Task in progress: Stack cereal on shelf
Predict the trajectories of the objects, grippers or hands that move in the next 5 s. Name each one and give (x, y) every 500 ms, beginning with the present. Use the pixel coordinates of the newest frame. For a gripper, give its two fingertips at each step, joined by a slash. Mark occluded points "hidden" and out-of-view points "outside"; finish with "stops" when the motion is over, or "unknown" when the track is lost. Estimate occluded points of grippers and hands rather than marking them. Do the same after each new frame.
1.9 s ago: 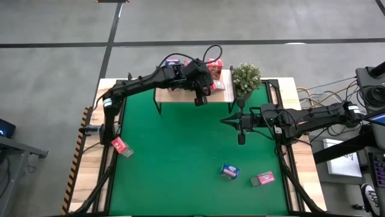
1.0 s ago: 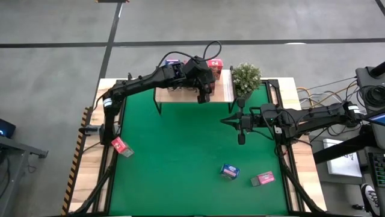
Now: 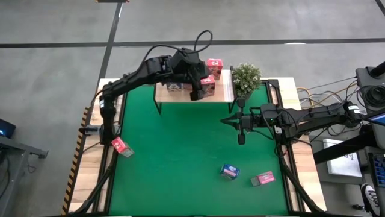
red cereal box: (207, 86) (207, 86) (207, 86) (207, 86) (207, 86) (207, 86) (207, 86) (207, 86) (209, 85) (212, 83) (214, 80)
robot's left gripper: (208, 71)/(210, 84) (197, 102)/(197, 113) (185, 114)/(185, 126) (180, 115)/(181, 126) (176, 115)/(176, 126) stops
robot's right gripper: (220, 121)/(220, 121) (220, 119)/(220, 119) (220, 111)/(220, 111) (214, 94)/(214, 94) (208, 80)/(209, 78) (205, 83)/(206, 72) (207, 84)/(208, 72) (208, 86)/(209, 76) (209, 85)/(209, 78) (213, 81)/(214, 74) (215, 79)/(216, 72)

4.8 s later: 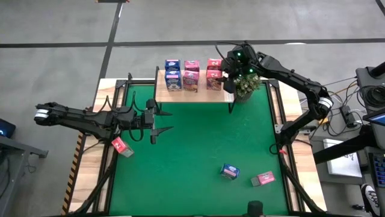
robot's right gripper: (215, 79)/(216, 72) (215, 79)/(216, 72) (215, 80)/(216, 73) (215, 80)/(217, 73) (217, 78)/(218, 69) (215, 81)/(215, 76) (218, 83)/(218, 82) (218, 79)/(218, 79) (221, 78)/(221, 78) (225, 78)/(225, 78) (225, 75)/(225, 75)

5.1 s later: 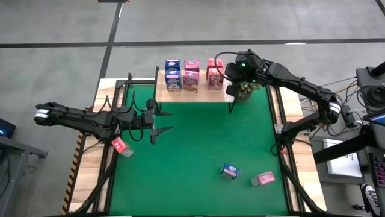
robot's left gripper: (173, 115)/(174, 126) (173, 115)/(174, 126) (173, 115)/(174, 126) (173, 115)/(174, 126) (173, 115)/(174, 126) (173, 115)/(174, 125) (173, 115)/(174, 126) (173, 115)/(174, 126) (173, 115)/(174, 126) (173, 116)/(174, 127) (173, 126)/(173, 137)
robot's right gripper: (224, 74)/(224, 74) (204, 75)/(204, 75) (194, 76)/(194, 76) (196, 74)/(196, 74) (195, 73)/(195, 73) (188, 71)/(188, 71) (189, 73)/(189, 73) (190, 72)/(190, 72) (190, 71)/(190, 71) (199, 105)/(199, 105) (217, 153)/(217, 153)

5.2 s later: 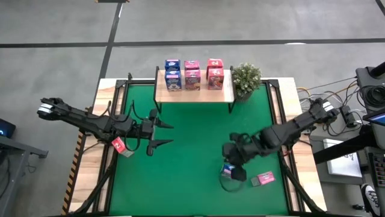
blue cereal box: (229, 172) (229, 172) (229, 172) (228, 171) (223, 167) (207, 145) (193, 110) (191, 94) stops
robot's left gripper: (174, 128)/(173, 139) (174, 126)/(173, 137) (174, 125)/(173, 137) (174, 125)/(173, 137) (174, 125)/(173, 137) (170, 122)/(169, 135) (166, 117)/(167, 129) (167, 116)/(168, 128) (167, 116)/(168, 128) (167, 116)/(168, 128) (179, 117)/(181, 128)
robot's right gripper: (224, 162)/(224, 162) (232, 168)/(232, 166) (231, 177)/(233, 167) (230, 177)/(232, 168) (228, 174)/(229, 169) (210, 149)/(211, 144) (195, 106)/(195, 102) (194, 93)/(194, 89) (194, 93)/(194, 87) stops

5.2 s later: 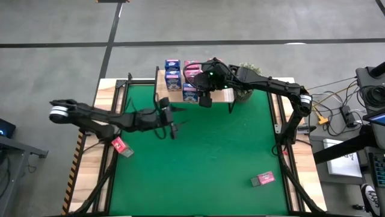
blue cereal box: (191, 93) (191, 92) (191, 92) (191, 92) (190, 91) (188, 91) (186, 91) (184, 90) (182, 90) (179, 89) (176, 89)
robot's left gripper: (186, 110)/(189, 120) (190, 106)/(191, 107) (189, 100)/(189, 100) (189, 100)/(189, 100) (190, 104)/(190, 104) (181, 100)/(181, 100) (169, 95)/(169, 95) (165, 96)/(165, 96) stops
robot's right gripper: (192, 92)/(193, 84) (192, 92)/(193, 84) (193, 91)/(194, 83) (202, 97)/(202, 93) (197, 93)/(197, 93) (197, 92)/(197, 92) (196, 93)/(196, 93) (192, 91)/(192, 91) (190, 89)/(190, 89) (188, 87)/(188, 87) (185, 89)/(185, 89)

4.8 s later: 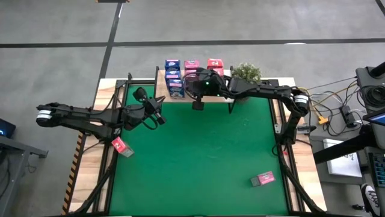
robot's left gripper: (165, 97)/(165, 97) (165, 97)/(165, 97) (165, 96)/(165, 96) (162, 92)/(162, 92) (162, 91)/(162, 91) (162, 91)/(162, 91) (162, 91)/(162, 91) (163, 92)/(163, 92) (165, 96)/(165, 96) (161, 119)/(161, 119) (137, 149)/(137, 149)
robot's right gripper: (186, 89)/(186, 89) (185, 89)/(185, 89) (184, 88)/(184, 88) (183, 87)/(183, 87) (182, 85)/(182, 85) (181, 85)/(181, 85) (181, 84)/(181, 84) (182, 82)/(182, 82) (183, 82)/(183, 82) (192, 105)/(192, 105) (196, 123)/(196, 123)

